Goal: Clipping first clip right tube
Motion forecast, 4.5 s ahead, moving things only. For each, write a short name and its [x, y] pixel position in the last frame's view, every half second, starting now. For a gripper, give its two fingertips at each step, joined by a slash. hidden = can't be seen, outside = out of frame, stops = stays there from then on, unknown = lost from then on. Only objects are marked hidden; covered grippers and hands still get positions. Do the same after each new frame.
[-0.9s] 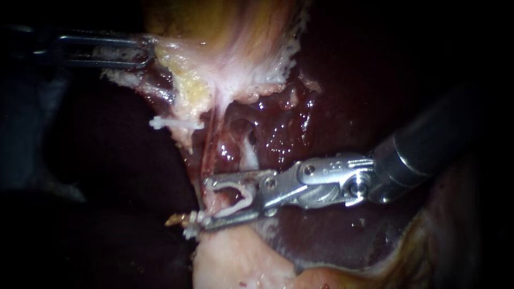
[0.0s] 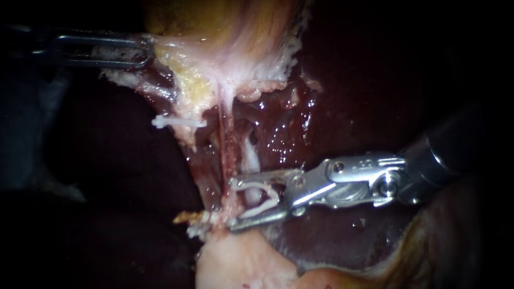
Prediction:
white surgical clip: [258, 197] [265, 193] [271, 189] [266, 187] [248, 189] [229, 196] [224, 212] [218, 234] [217, 226] [216, 222]
thin reddish tube: [229, 156] [233, 156] [232, 156] [230, 156] [226, 156] [230, 156] [226, 159] [220, 172] stops
right gripper: [231, 183]/[228, 229] [238, 177]/[238, 222] [244, 174]/[244, 216] [239, 171]/[240, 212] [226, 175]/[220, 216] [204, 183]/[198, 226] [197, 199]/[196, 242] [183, 222]/[189, 267] [183, 220]/[187, 245] [183, 219]/[186, 233]

